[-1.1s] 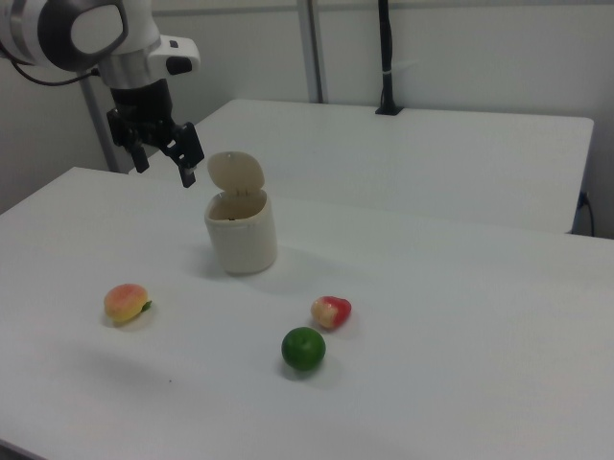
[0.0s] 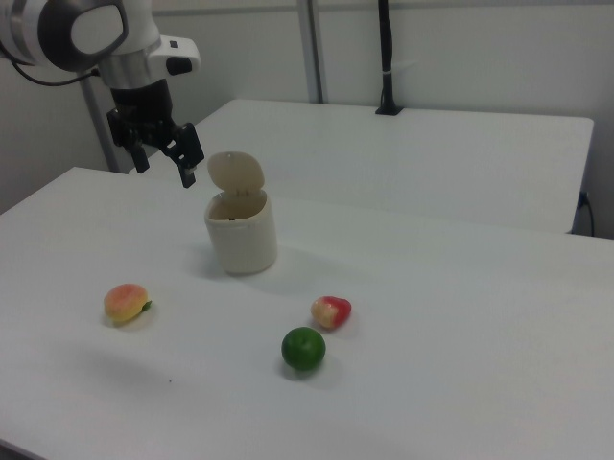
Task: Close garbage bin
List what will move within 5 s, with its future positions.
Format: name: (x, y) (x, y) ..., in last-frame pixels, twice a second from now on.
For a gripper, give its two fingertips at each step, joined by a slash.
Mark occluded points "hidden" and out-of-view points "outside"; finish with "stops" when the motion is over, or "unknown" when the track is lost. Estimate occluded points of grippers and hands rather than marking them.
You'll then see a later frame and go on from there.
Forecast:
cream garbage bin lid: (236, 172) (236, 172) (236, 172) (236, 172) (236, 172) (236, 172) (236, 172) (236, 172) (236, 173) (235, 177) (234, 189)
gripper: (191, 185)/(149, 173) (182, 188)/(161, 182) (176, 183)/(175, 183) (185, 188)/(185, 188) (202, 168)/(202, 168) (216, 140)/(216, 140) (229, 131)/(228, 130) (234, 140)/(234, 140) (240, 148)/(240, 148) (239, 164)/(239, 164) (236, 182)/(235, 181)

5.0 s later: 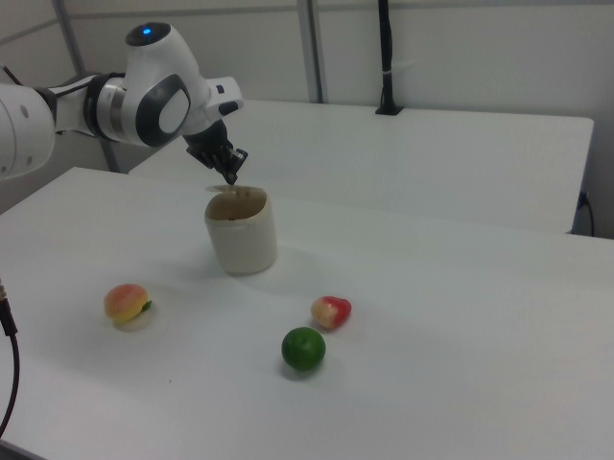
cream garbage bin lid: (234, 190) (235, 197) (237, 204) stops
gripper: (236, 182)/(236, 182) (237, 197)/(236, 197) (236, 212)/(235, 212) (236, 216)/(235, 216) (235, 214)/(235, 214) (232, 194)/(231, 194) (208, 169)/(203, 168) (188, 163)/(154, 145) (169, 172)/(130, 156) (187, 188)/(145, 177) (196, 188)/(155, 176)

